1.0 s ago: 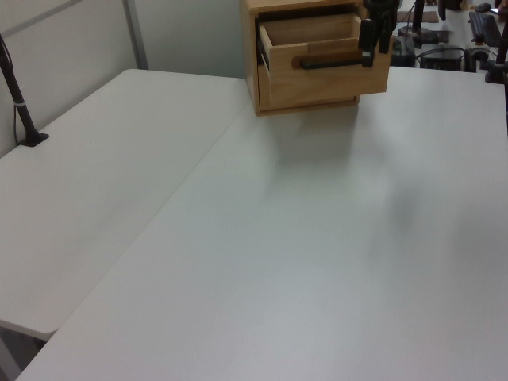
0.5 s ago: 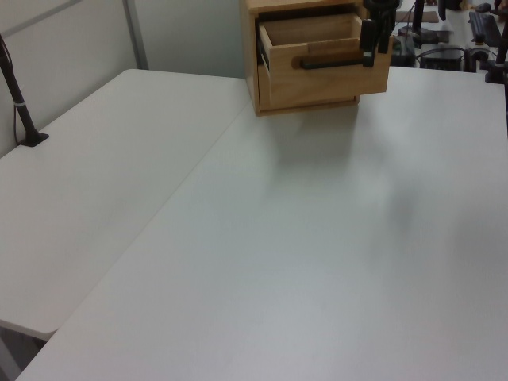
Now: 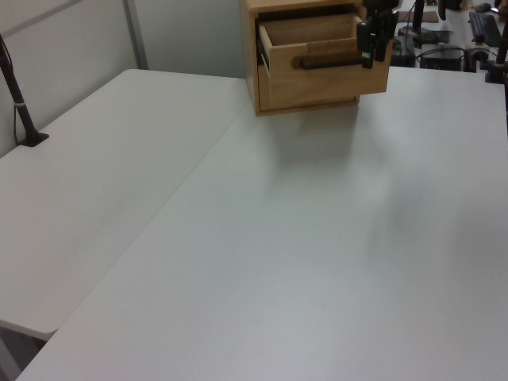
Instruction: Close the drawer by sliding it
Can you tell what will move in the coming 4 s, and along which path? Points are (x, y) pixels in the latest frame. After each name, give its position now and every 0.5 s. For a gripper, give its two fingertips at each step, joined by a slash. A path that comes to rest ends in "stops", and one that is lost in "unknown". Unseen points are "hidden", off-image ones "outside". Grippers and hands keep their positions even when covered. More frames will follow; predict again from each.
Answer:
wooden drawer with black handle: (322, 54) (322, 54) (321, 52) (313, 40) (308, 32) (305, 28) stops
gripper: (380, 60)/(368, 68) (358, 65)/(356, 65) (337, 78)/(337, 78) (328, 57)/(328, 57) (322, 46)/(321, 45) (316, 40)/(316, 40) (317, 39)/(316, 39) (321, 51)/(317, 52) (354, 67)/(345, 77)

